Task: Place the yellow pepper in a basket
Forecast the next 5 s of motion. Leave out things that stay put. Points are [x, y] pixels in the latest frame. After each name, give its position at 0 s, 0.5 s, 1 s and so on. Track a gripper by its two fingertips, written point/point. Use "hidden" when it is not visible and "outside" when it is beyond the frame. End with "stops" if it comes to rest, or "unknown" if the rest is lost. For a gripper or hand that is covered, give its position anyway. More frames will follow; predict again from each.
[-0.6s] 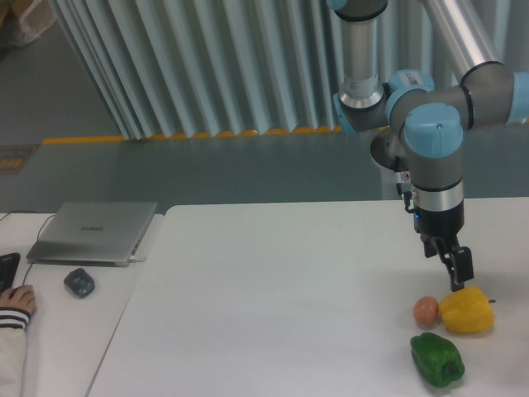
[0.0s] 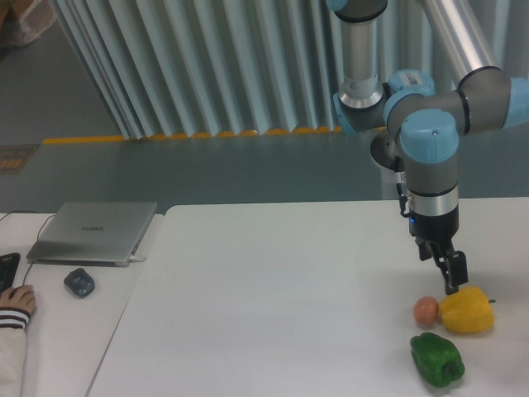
yellow bell pepper: [467, 311] [467, 311] [467, 311] [467, 311] [467, 311] [467, 311] [467, 310] [469, 308] [498, 294] [527, 280] hidden
gripper: [451, 292]/[427, 261] [448, 305]/[425, 274] [451, 306]/[427, 275] [478, 308]/[459, 274] [479, 310]/[463, 275] [477, 320]/[461, 284] [477, 323]/[463, 292] [476, 312]/[471, 300] [490, 282]/[483, 272] outside outside

